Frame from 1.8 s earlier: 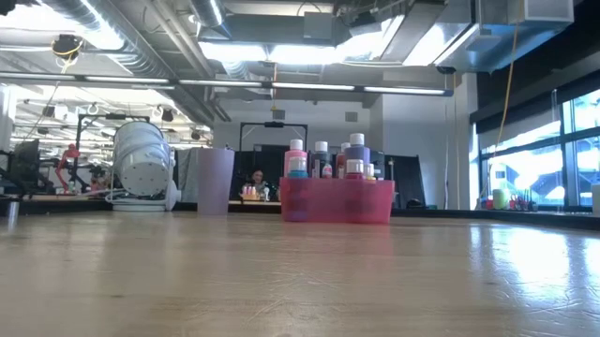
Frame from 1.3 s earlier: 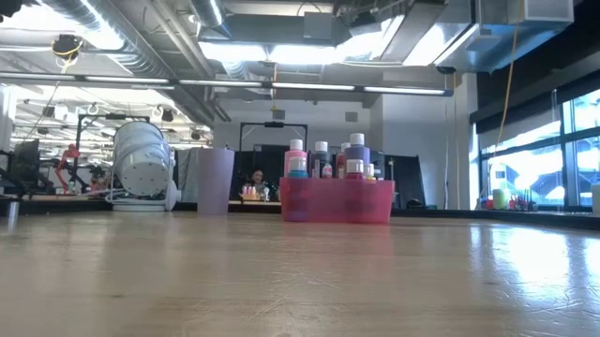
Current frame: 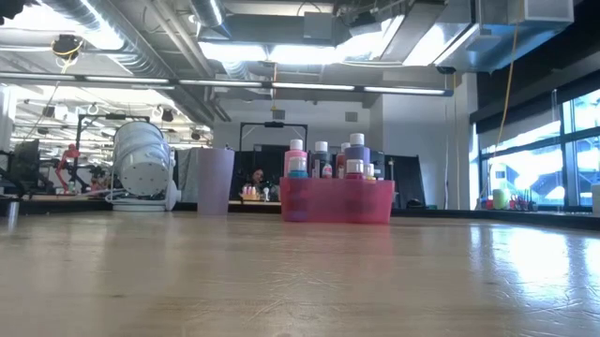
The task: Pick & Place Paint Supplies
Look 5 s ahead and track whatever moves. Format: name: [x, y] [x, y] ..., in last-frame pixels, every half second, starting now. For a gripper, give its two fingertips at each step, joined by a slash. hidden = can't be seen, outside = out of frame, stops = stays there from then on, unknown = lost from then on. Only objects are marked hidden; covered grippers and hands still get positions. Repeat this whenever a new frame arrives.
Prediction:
blue paint bottle: hidden hidden hidden [152, 1] [148, 12] [149, 23] [153, 22] [153, 18] [152, 16] [152, 17] [182, 19]
robot's left gripper: outside outside outside outside outside [178, 10]/[167, 9] outside outside outside stops

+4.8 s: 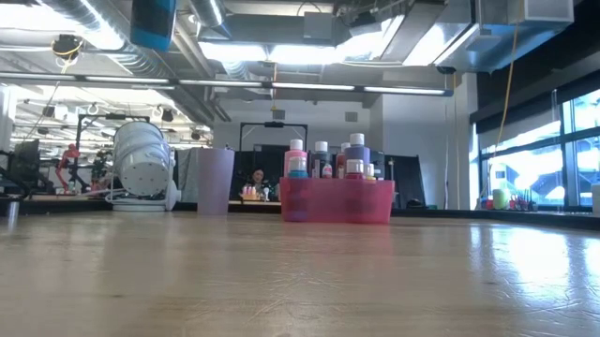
blue paint bottle: [153, 19] [225, 19] [298, 20] [363, 37] [393, 86] [441, 87] [431, 109] [402, 139] [393, 157] [384, 175] [379, 186]
robot's left gripper: outside outside outside [154, 61]/[128, 55] [153, 107]/[128, 103] [154, 107]/[128, 104] [168, 114]/[151, 113] [165, 117]/[142, 115] stops
robot's right gripper: outside outside outside [353, 1]/[365, 4] [364, 91]/[376, 88] [421, 54]/[430, 52] [418, 78]/[424, 84] [375, 110]/[382, 115] [368, 135]/[376, 138] [370, 157]/[378, 159] [367, 167]/[376, 169]

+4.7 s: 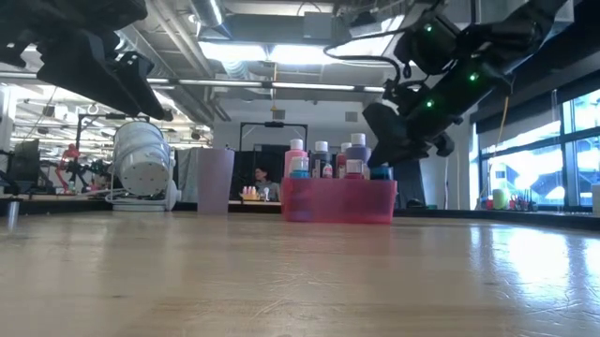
robot's left gripper: [165, 118]/[142, 115] [166, 116]/[143, 112] [166, 116]/[143, 112] [165, 116]/[143, 112] [122, 103]/[69, 75] outside outside outside outside outside outside
robot's right gripper: [368, 164]/[377, 166] [366, 168]/[375, 170] [360, 166]/[377, 170] [358, 161]/[377, 165] [357, 138]/[375, 145] [352, 94]/[364, 107] [356, 29]/[359, 58] [358, 45]/[360, 77] [352, 41]/[357, 74] stops

